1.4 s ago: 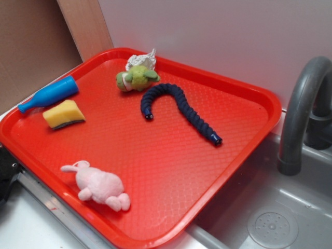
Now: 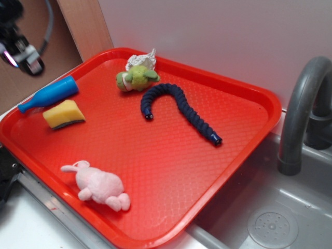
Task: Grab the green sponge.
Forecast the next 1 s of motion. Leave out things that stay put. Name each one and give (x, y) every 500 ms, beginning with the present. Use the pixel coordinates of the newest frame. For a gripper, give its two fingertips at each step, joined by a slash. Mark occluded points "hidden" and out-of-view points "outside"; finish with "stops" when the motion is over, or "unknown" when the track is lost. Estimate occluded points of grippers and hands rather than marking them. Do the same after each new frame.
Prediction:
robot's right gripper: (15, 63)/(33, 69) (55, 106)/(66, 114) (57, 114)/(66, 125)

